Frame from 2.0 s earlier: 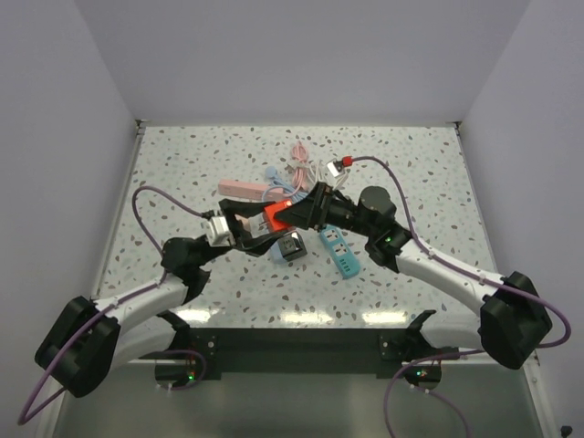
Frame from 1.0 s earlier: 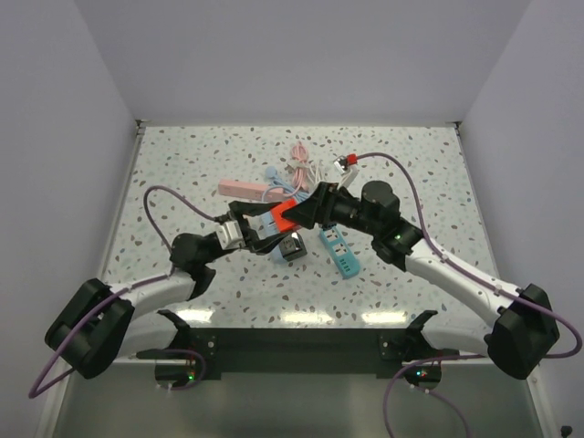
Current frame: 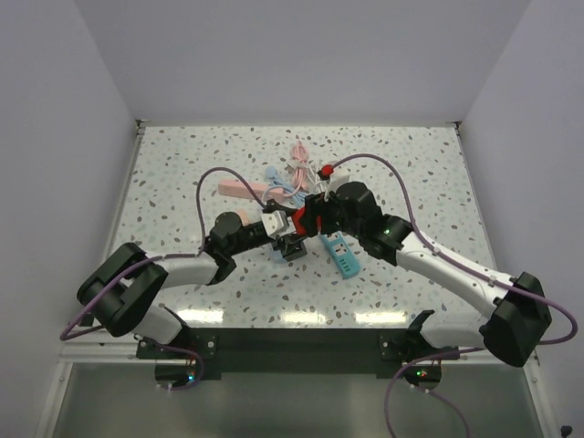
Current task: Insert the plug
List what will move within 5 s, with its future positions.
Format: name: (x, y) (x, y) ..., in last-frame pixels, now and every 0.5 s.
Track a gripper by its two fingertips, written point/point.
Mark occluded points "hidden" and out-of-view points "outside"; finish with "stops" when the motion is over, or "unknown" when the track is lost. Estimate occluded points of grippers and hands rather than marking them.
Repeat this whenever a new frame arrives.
red cube plug adapter: (306, 222) (307, 225) (308, 229) (308, 230) (305, 232) (297, 231) (298, 225) (325, 201) (334, 207) stops
robot's left gripper: (302, 213)/(311, 234) (308, 216)/(317, 237) (310, 216)/(320, 241) (310, 215)/(319, 238) (307, 220)/(317, 242) (301, 217)/(312, 238) (292, 214)/(306, 235) (263, 218)/(290, 227) (271, 235)/(299, 240) (272, 236)/(300, 239) (275, 233)/(304, 237)
robot's right gripper: (298, 221)/(318, 212) (303, 224)/(323, 214) (294, 230)/(312, 219) (291, 229)/(309, 218) (285, 232)/(309, 218) (282, 231)/(298, 222) (282, 225)/(296, 218) (318, 195)/(335, 191) (328, 202)/(345, 198) stops

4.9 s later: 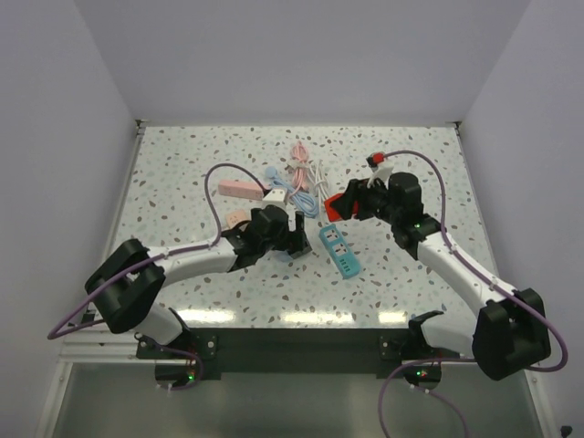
red cube plug adapter: (339, 207) (339, 209) (339, 209) (339, 209) (341, 210) (342, 213) (339, 218) (316, 228) (299, 225) (286, 228) (281, 225)
black cube plug adapter: (297, 245) (298, 245) (300, 247) (304, 248) (304, 249) (306, 253) (309, 256) (298, 261) (295, 263) stops
light blue power strip: (276, 236) (277, 236) (278, 236) (278, 236) (279, 237) (284, 240) (291, 244) (287, 251) stops
robot's left gripper: (275, 233)/(304, 236) (283, 234)/(312, 244) (290, 222)/(314, 243) (298, 229)/(318, 252) (300, 232)/(315, 249) (308, 234)/(320, 253) (307, 244)/(319, 261) (291, 253)/(304, 269) (288, 254)/(300, 271) (277, 247)/(295, 269) (242, 217)/(270, 230)
robot's right gripper: (332, 202)/(348, 198) (333, 204)/(350, 199) (333, 204)/(349, 199) (333, 204)/(349, 199) (333, 205)/(350, 200) (338, 208)/(356, 204) (333, 213)/(351, 208) (309, 223)/(326, 215) (293, 223)/(310, 214) (278, 229)/(294, 219) (271, 223)/(287, 214)

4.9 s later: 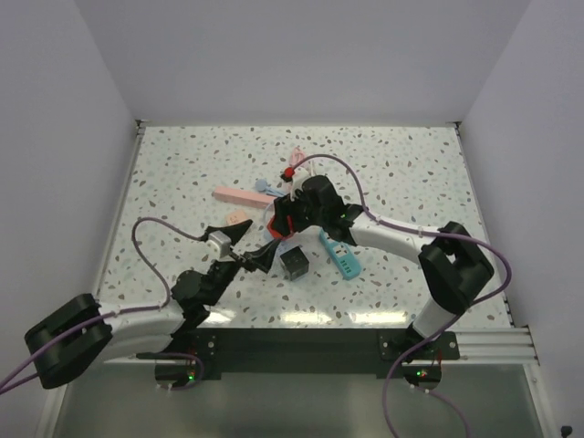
red cube plug adapter: (281, 226) (281, 223) (285, 235) (282, 242) (284, 243) (285, 244) (285, 245) (285, 246) (285, 247) (285, 247) (296, 247)
robot's left gripper: (253, 220)/(280, 237) (233, 227)/(262, 235) (229, 229)/(257, 235) (229, 229)/(257, 236) (229, 228)/(257, 235) (229, 228)/(257, 235) (228, 228)/(256, 234) (228, 228)/(256, 234) (227, 229)/(255, 234) (225, 228)/(253, 233) (220, 225)/(249, 228)
robot's right gripper: (272, 225)/(288, 216) (271, 220)/(286, 210) (275, 234)/(290, 222) (271, 239)/(286, 227) (271, 239)/(287, 227) (271, 239)/(287, 228) (272, 240)/(289, 230) (271, 243)/(289, 233) (269, 245)/(287, 234) (269, 247)/(287, 237) (273, 241)/(292, 232)

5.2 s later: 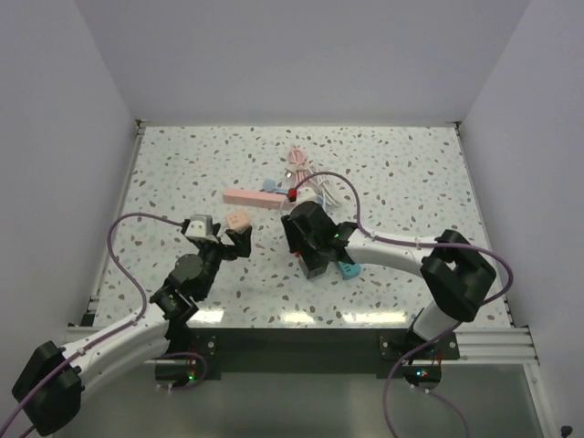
red cube plug adapter: (305, 246) (323, 241) (330, 235) (336, 230) (336, 230) (336, 230) hidden (336, 230) (336, 230) hidden (336, 230)
black cube plug adapter: (313, 263) (332, 258) (340, 253) (347, 249) (347, 249) (347, 249) (347, 249) (347, 249) hidden hidden hidden
pink cube plug adapter: (237, 223) (237, 223) (237, 223) (237, 223) (237, 223) (238, 223) (247, 226) (277, 221) (277, 219) (277, 222) (278, 225)
pink power strip: (255, 198) (273, 199) (284, 198) (294, 196) stops
teal power strip: (339, 251) (349, 241) (355, 234) (360, 228) stops
robot's left gripper: (219, 223)/(249, 225) (217, 219)/(248, 220) (200, 210)/(230, 207) (186, 209)/(215, 201) (185, 212)/(213, 203) (186, 213)/(213, 204) (192, 213)/(219, 205) (226, 216)/(247, 218) (246, 218)/(258, 224) (264, 226)/(273, 234) (269, 227)/(274, 231)
robot's right gripper: (292, 238)/(311, 231) (329, 226)/(349, 222) (319, 217)/(346, 206) (262, 209)/(288, 194) (229, 224)/(252, 207) (229, 227)/(248, 214) (241, 229)/(257, 217) (270, 221)/(287, 207) (272, 230)/(287, 213) (273, 234)/(288, 216) (272, 239)/(285, 220)

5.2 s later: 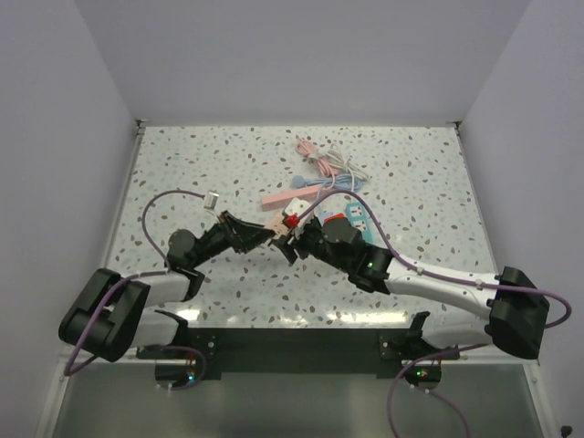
pink cube plug adapter: (278, 225) (283, 235) (285, 238) (282, 231) (279, 225) (289, 219) (311, 204) (323, 196) stops
pink power strip: (294, 196) (294, 196) (294, 196) (294, 196) (294, 196) (294, 196) (294, 196) (295, 196) (298, 195) (301, 196) (300, 207)
robot's left gripper: (270, 229)/(274, 232) (281, 244)/(284, 243) (276, 220)/(278, 236) (274, 217)/(277, 237) (273, 216)/(276, 238) (273, 214)/(277, 236) (265, 183)/(282, 202) (259, 177)/(281, 188) (263, 185)/(284, 197) (266, 195)/(285, 206) (285, 216)/(291, 220)
robot's right gripper: (272, 239)/(286, 220) (274, 244)/(294, 215) (280, 229)/(296, 207) (280, 230)/(287, 208) (277, 237)/(282, 220) (279, 235)/(283, 221) (310, 206)/(317, 194) (320, 202)/(328, 191) (320, 204)/(327, 193) (319, 204)/(326, 193) (323, 203)/(333, 194)

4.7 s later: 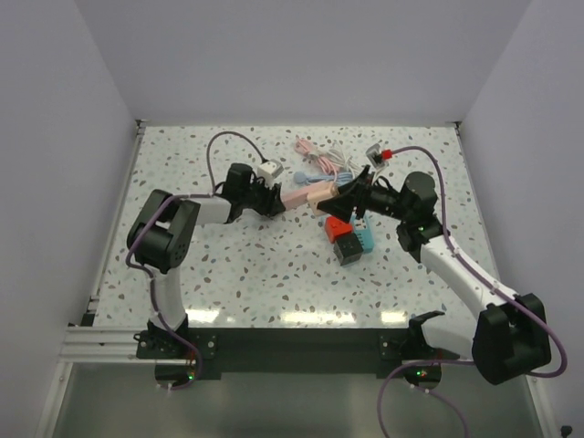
black cube plug adapter: (348, 249) (348, 252) (350, 255) (350, 255) (350, 255) (350, 255) (350, 255) (350, 255) (350, 255) (351, 255) (358, 259)
pink cube plug adapter: (322, 198) (324, 203) (310, 212) (300, 217) (299, 215) (303, 212) (319, 201) (325, 197) stops
pink power strip: (302, 196) (298, 216) (295, 226) (292, 226) (288, 223) (285, 222) (292, 216) (297, 213) (301, 210) (307, 213) (315, 218)
robot's left gripper: (276, 202)/(284, 208) (283, 233)/(288, 234) (284, 245)/(290, 245) (278, 241)/(294, 244) (258, 238)/(281, 242) (254, 224)/(280, 239) (265, 225)/(287, 245) (269, 224)/(289, 242) (271, 224)/(284, 234) (286, 226)/(299, 235) (298, 235)/(312, 243)
robot's right gripper: (319, 204)/(326, 194) (319, 206)/(332, 198) (299, 223)/(314, 215) (289, 223)/(304, 214) (286, 220)/(301, 212) (292, 218)/(307, 210) (313, 197)/(329, 191) (315, 200)/(330, 193) (315, 198)/(331, 191) (318, 201)/(333, 194) (318, 202)/(333, 195)

